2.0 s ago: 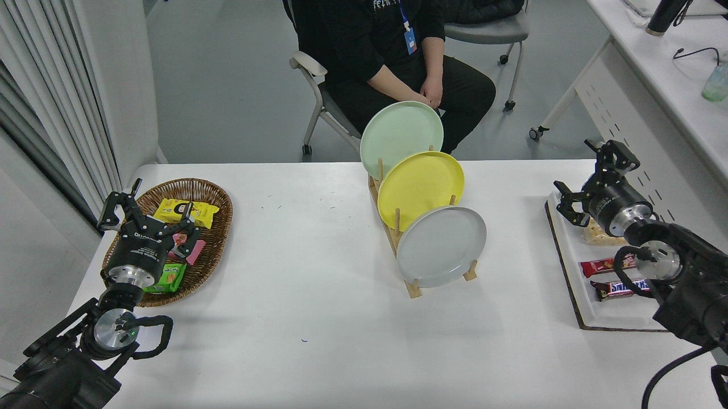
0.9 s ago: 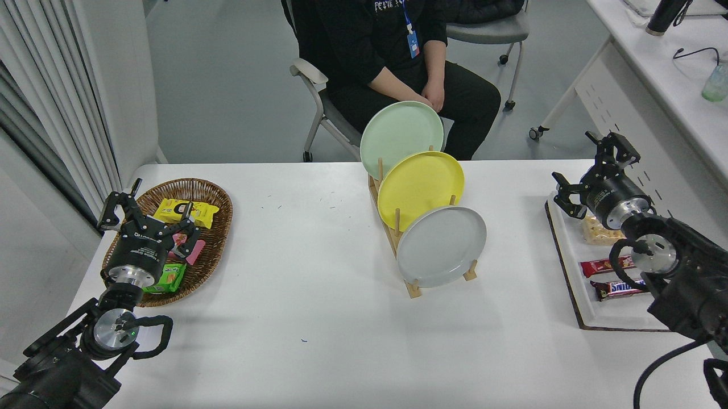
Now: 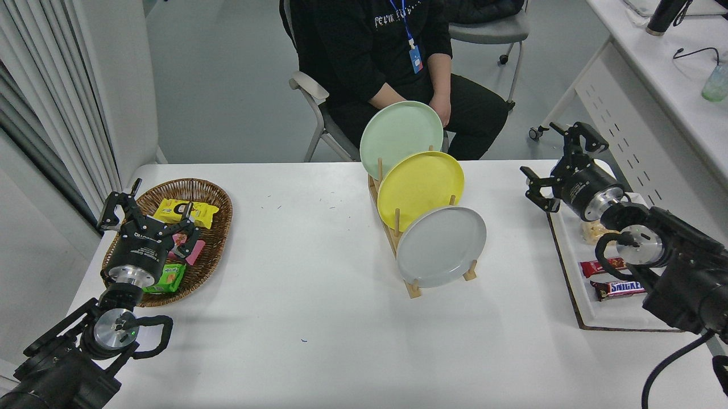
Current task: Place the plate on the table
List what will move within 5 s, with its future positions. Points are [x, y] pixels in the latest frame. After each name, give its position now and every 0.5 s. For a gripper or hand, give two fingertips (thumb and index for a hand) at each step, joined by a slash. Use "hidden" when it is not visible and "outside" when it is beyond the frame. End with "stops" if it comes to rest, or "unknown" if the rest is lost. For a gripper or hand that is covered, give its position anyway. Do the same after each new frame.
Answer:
robot's right gripper: [562, 122]/[534, 161] [524, 144]/[503, 185] [512, 182]/[494, 225] [496, 197]/[477, 239] [497, 193]/[476, 234] [500, 192]/[478, 233] [500, 185]/[475, 225] [486, 192]/[459, 230] [481, 185]/[451, 221] [475, 185]/[445, 221] [481, 185]/[454, 220]

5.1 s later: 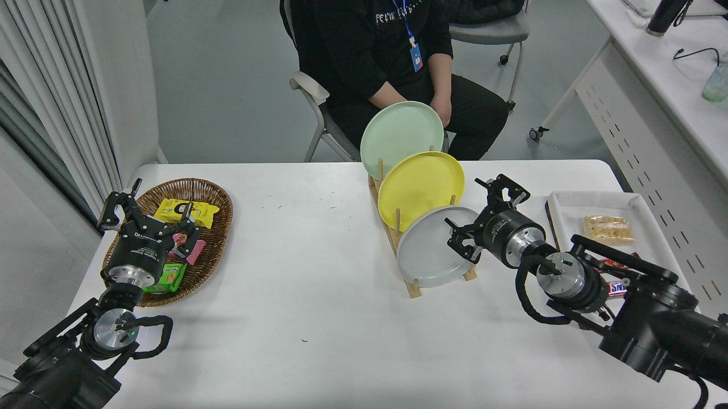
robot's right gripper: [483, 182]/[455, 218] [487, 182]/[461, 216] [482, 185]/[457, 219] [471, 190]/[448, 225] [462, 188]/[443, 226] [460, 182]/[444, 220] [458, 186]/[445, 217] [453, 190]/[442, 217] [452, 194]/[443, 217] [449, 195]/[442, 215] [447, 195]/[442, 210]

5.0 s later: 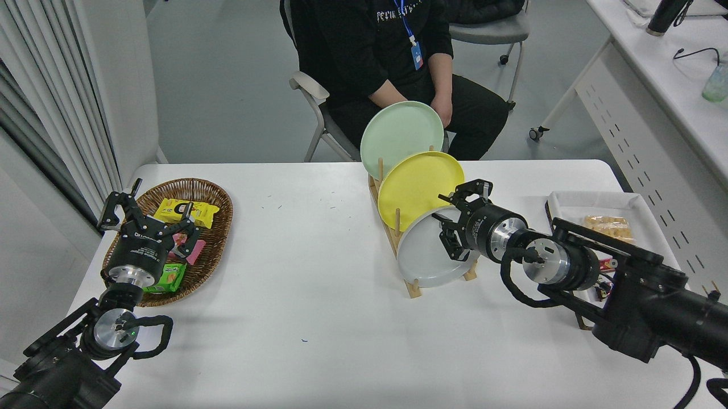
grey plate: [441, 245] [440, 244] [435, 241] [421, 234] [418, 232] [408, 224] [398, 209] [369, 205] [349, 203] [347, 202] [338, 196]
robot's right gripper: [447, 195]/[442, 210] [447, 193]/[443, 204] [447, 196]/[447, 197] [447, 193]/[447, 193] [446, 192]/[446, 192] [439, 185]/[439, 185] [433, 167]/[433, 167] [406, 170]/[406, 170] [395, 173]/[395, 173] [405, 188]/[405, 188] [397, 184]/[397, 184]

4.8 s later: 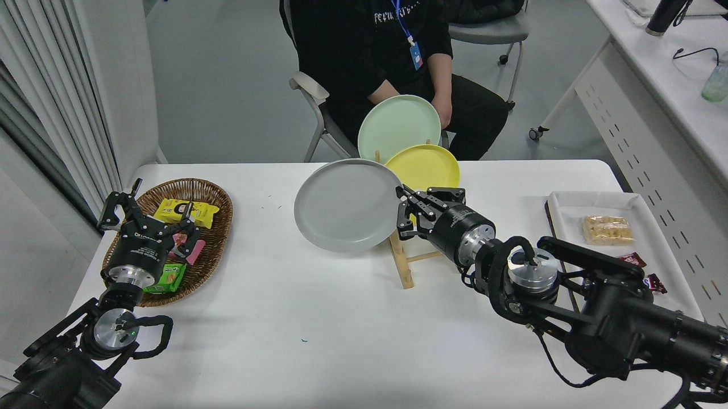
grey plate: [349, 204] [320, 182] [296, 177] [293, 206] [306, 239] [319, 252] [323, 272] [326, 276] [330, 286] [334, 307] [336, 319]
human hand on the left: outside outside outside outside outside outside [434, 39]/[413, 50] [408, 64]/[405, 74] [396, 87]/[411, 95] [414, 86]/[429, 92] [432, 64]/[443, 73]
human hand on the right: [432, 112]/[439, 127] [432, 112]/[439, 127] [432, 112]/[439, 127] [432, 112]/[439, 127] [432, 112]/[439, 127] [435, 114]/[440, 128] [491, 69]/[484, 93] [470, 25]/[450, 37] [443, 6]/[416, 12] [434, 39]/[414, 52] [443, 106]/[437, 120]
robot's right gripper: [404, 194]/[404, 194] [381, 163]/[381, 163] [350, 157]/[350, 157] [350, 192]/[350, 192] [343, 193]/[343, 193] [345, 199]/[345, 199] [340, 219]/[340, 219] [339, 219]/[339, 219] [350, 226]/[350, 226] [349, 252]/[349, 252] [367, 266]/[367, 266]

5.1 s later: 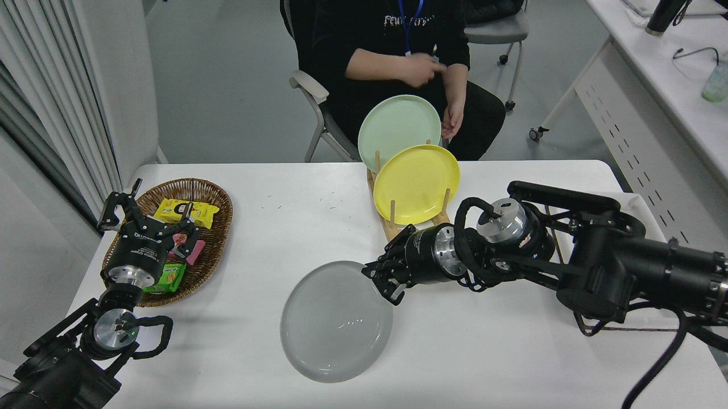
grey plate: [337, 322] [360, 341] [377, 335] [381, 347] [381, 350] [378, 346] [375, 348] [373, 357] [370, 360] stops
human hand on the left: [437, 59]/[446, 68] [473, 3]/[491, 3] [455, 95]/[467, 97] outside outside outside outside outside outside outside outside
robot's right gripper: [373, 274]/[373, 274] [399, 301]/[399, 301] [421, 304]/[421, 304] [427, 324]/[427, 324] [429, 334]/[429, 334] [428, 329]/[428, 329] [422, 339]/[422, 339] [423, 350]/[423, 350] [443, 338]/[410, 351] [436, 287]/[403, 299] [425, 191]/[393, 221]

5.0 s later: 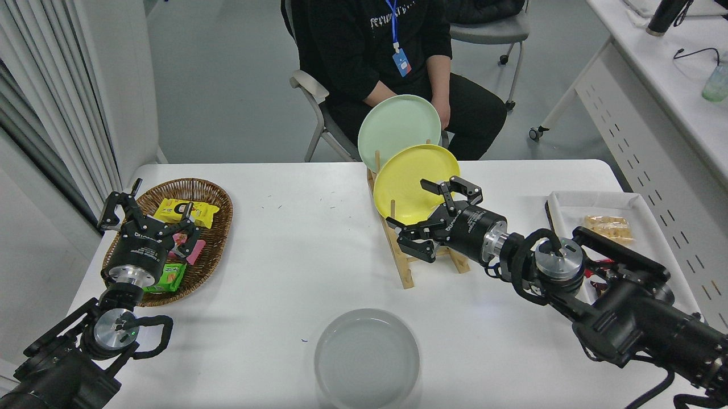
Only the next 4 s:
robot's right gripper: [425, 189]/[392, 221] [412, 178]/[397, 227] [470, 147]/[450, 191] [530, 124]/[500, 165] [553, 130]/[522, 169] [564, 134]/[533, 173] [571, 137]/[539, 175] [566, 138]/[535, 176] [564, 140]/[534, 178]

